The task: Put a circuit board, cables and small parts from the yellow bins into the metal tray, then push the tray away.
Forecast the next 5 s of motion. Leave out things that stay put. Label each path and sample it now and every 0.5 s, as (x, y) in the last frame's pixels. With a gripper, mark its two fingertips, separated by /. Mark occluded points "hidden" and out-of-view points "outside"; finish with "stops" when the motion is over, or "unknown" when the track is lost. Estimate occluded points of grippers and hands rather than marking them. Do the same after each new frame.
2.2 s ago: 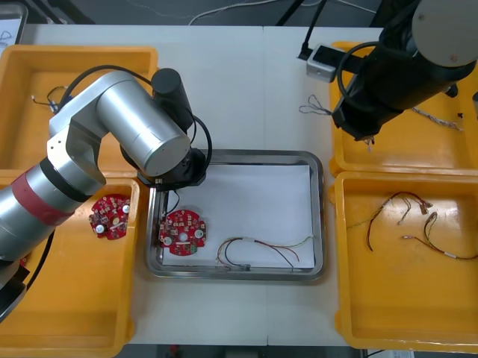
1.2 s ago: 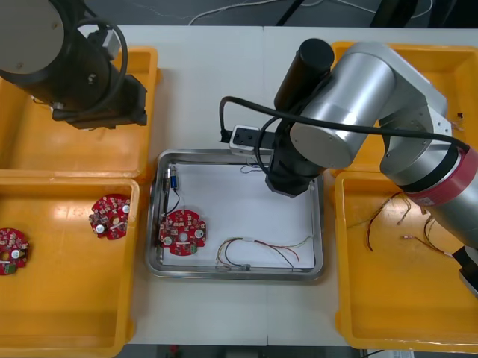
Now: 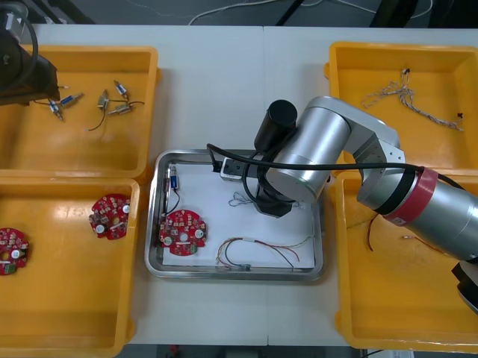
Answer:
small blue and silver solenoid: (68, 100) (68, 100) (68, 100) (68, 100) (68, 100) (68, 100) (68, 100) (69, 101) (76, 104) (81, 108) (82, 109)
robot's left gripper: (57, 98)/(30, 102) (51, 90)/(25, 96) (50, 101)/(28, 109) (59, 113)/(38, 120) (68, 108)/(48, 115) (67, 112)/(49, 118) (64, 118)/(49, 122) (58, 122)/(56, 122) (60, 124)/(59, 124) (58, 136)/(57, 136) (59, 140)/(57, 140)
robot's right gripper: (264, 204)/(269, 182) (276, 192)/(282, 169) (304, 157)/(318, 135) (363, 147)/(387, 135) (431, 152)/(459, 147) (459, 161)/outside (455, 166)/outside (451, 172)/outside (441, 178)/(469, 177) stops

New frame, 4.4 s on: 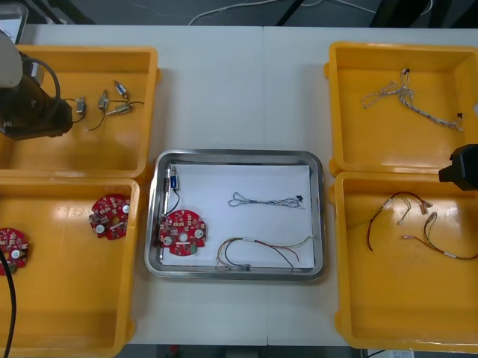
small blue and silver solenoid: hidden hidden hidden hidden hidden (62, 131) (62, 131) (59, 129) (55, 125) (47, 98) (92, 96)
robot's left gripper: (59, 133)/(57, 133) (59, 141)/(57, 141) (60, 138)/(59, 139) (69, 138)/(52, 141) (69, 136)/(49, 140) (71, 132)/(52, 136) (71, 130)/(52, 135) (65, 130)/(58, 132) (61, 128)/(53, 129) (51, 105)/(42, 106) (101, 91)/(92, 93)
robot's right gripper: (441, 178)/(469, 178) (441, 178)/(469, 178) (441, 178)/(468, 178) (440, 181)/(467, 181) (439, 187)/(466, 187) (437, 189)/(464, 190) (434, 198)/(461, 201) stops

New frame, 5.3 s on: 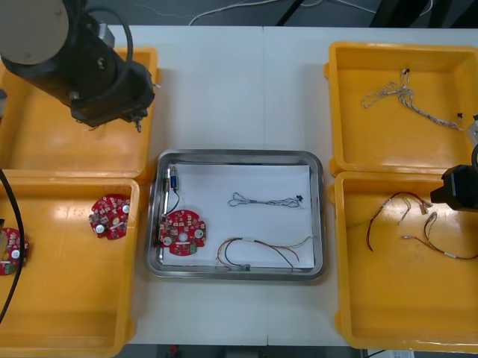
small blue and silver solenoid: (134, 113) hidden hidden (200, 188) hidden hidden hidden (204, 184) stops
robot's left gripper: (142, 113)/(133, 116) (173, 161)/(164, 161) (190, 184)/(182, 184) (208, 190)/(201, 189) (205, 189)/(197, 189) (206, 185)/(199, 185) (208, 187)/(185, 186) (200, 170)/(174, 172) (151, 138)/(123, 142) (82, 137)/(57, 138) (41, 154)/(11, 158)
robot's right gripper: (433, 199)/(460, 202) (432, 199)/(459, 202) (432, 200)/(459, 202) (432, 200)/(459, 202) (432, 200)/(459, 202) (432, 200)/(459, 202) (432, 200)/(459, 202) (423, 201)/(450, 203) (374, 208)/(397, 203) (319, 221)/(337, 204) (294, 248)/(307, 224)

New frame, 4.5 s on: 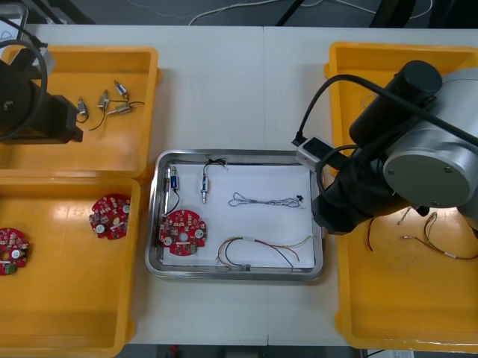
metal tray: (235, 215) (235, 215) (235, 215) (235, 215) (235, 215) (235, 215) (235, 215) (234, 212) (234, 199) (233, 186) (233, 161)
round red circuit board: (182, 232) (182, 232) (182, 232) (182, 232) (182, 232) (182, 232) (182, 232) (182, 229) (181, 216) (181, 203) (183, 178)
multicoloured wire harness: (261, 251) (261, 251) (261, 251) (261, 251) (261, 251) (261, 251) (261, 251) (261, 249) (260, 236) (259, 223) (260, 196)
grey twisted cable: (265, 201) (265, 201) (265, 201) (265, 201) (265, 201) (265, 201) (265, 201) (265, 198) (264, 186) (264, 175) (263, 151)
small blue and silver solenoid: (174, 183) (174, 183) (174, 183) (174, 183) (174, 183) (174, 183) (174, 183) (174, 180) (174, 168) (174, 157) (176, 134)
small blue and silver solenoid: (204, 184) (204, 184) (204, 184) (204, 184) (204, 184) (204, 184) (204, 184) (204, 182) (204, 170) (204, 158) (205, 136)
robot's left gripper: (82, 137)/(57, 138) (41, 154)/(11, 158) (49, 161)/(20, 163) (53, 163)/(25, 162) (52, 162)/(24, 162) (53, 163)/(25, 163) (52, 168)/(24, 169) stops
robot's right gripper: (319, 221)/(337, 204) (294, 248)/(307, 224) (273, 276)/(279, 248) (231, 287)/(235, 259) (232, 296)/(234, 268) (240, 291)/(242, 264) (240, 285)/(242, 259) (238, 283)/(240, 263) (237, 274)/(238, 265) (236, 248)/(236, 241) (236, 217)/(236, 211)

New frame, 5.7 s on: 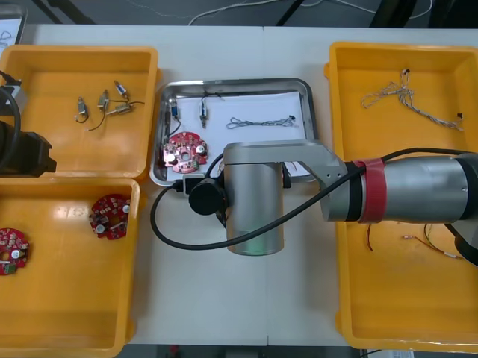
metal tray: (235, 131) (239, 114) (242, 97) (244, 83) (246, 78) (248, 72) stops
round red circuit board: (185, 152) (189, 135) (193, 118) (196, 104) (199, 98) (203, 92) (205, 88) stops
multicoloured wire harness: (261, 163) (264, 145) (266, 126) (268, 111) (270, 105) (272, 99) (273, 95) stops
grey twisted cable: (261, 122) (264, 108) (265, 91) (266, 77) (268, 70) (270, 64) (271, 60) (271, 60) hidden (271, 60) (271, 60)
small blue and silver solenoid: (175, 112) (179, 96) (182, 81) (184, 69) (187, 63) (190, 57) (192, 53) stops
small blue and silver solenoid: (203, 113) (207, 96) (210, 82) (212, 70) (215, 63) (217, 56) (219, 52) (219, 52) hidden (219, 52) (219, 52)
robot's right gripper: (240, 185)/(240, 179) (243, 167)/(243, 161) (247, 146)/(247, 140) (249, 126)/(249, 122) (251, 114)/(251, 109) (256, 109)/(256, 105) (256, 119)/(255, 97) (254, 137)/(256, 112) (265, 136)/(278, 113) (312, 139)/(336, 123) (370, 142)/(400, 136)

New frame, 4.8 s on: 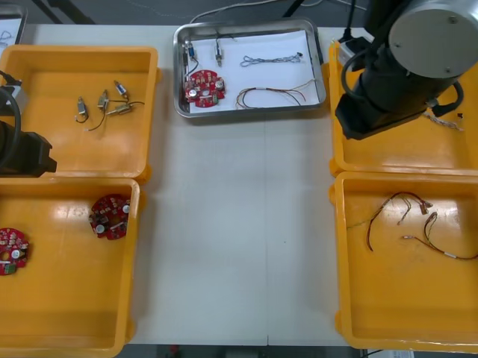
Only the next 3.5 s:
robot's right gripper: (344, 136)/(372, 125) (407, 155)/(437, 154) (441, 179)/(472, 184) (453, 202)/outside (438, 202)/(469, 206) stops

